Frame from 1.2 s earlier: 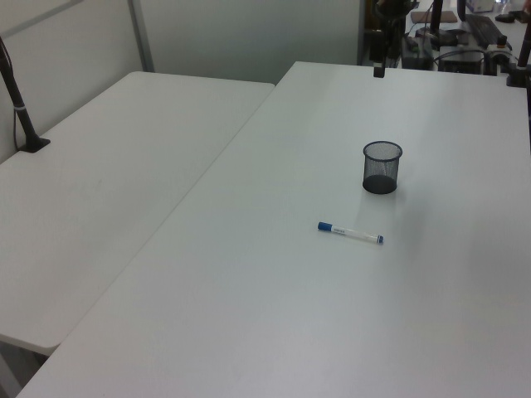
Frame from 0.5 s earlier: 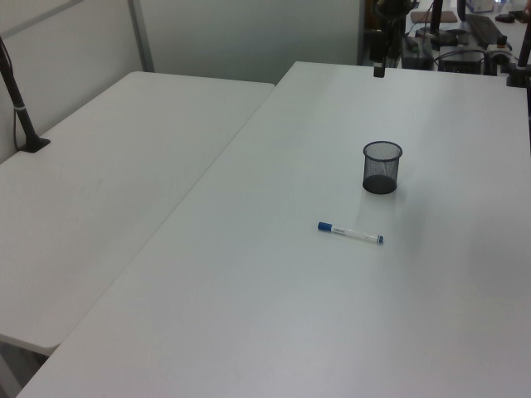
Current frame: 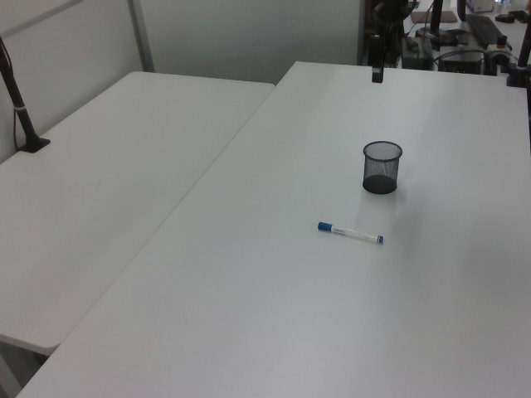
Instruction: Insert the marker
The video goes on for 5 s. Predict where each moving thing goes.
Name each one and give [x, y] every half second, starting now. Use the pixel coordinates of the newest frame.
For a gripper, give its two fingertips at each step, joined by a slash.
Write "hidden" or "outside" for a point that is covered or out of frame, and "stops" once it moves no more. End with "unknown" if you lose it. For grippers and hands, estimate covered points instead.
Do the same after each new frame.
white marker with blue cap: [350, 233] [350, 233] [350, 233] [350, 233] [350, 233] [344, 230] [333, 191] [345, 121] [364, 123] [370, 135] [376, 157]
gripper: [390, 66]/[378, 84] [359, 121]/[353, 143] [338, 177]/[329, 200] [335, 205]/[326, 223] [337, 219]/[331, 234] [333, 229]/[331, 234] [313, 196]/[310, 200] [335, 109]/[332, 112] [358, 114]/[355, 117] [359, 126]/[356, 130] [359, 125]/[349, 138]

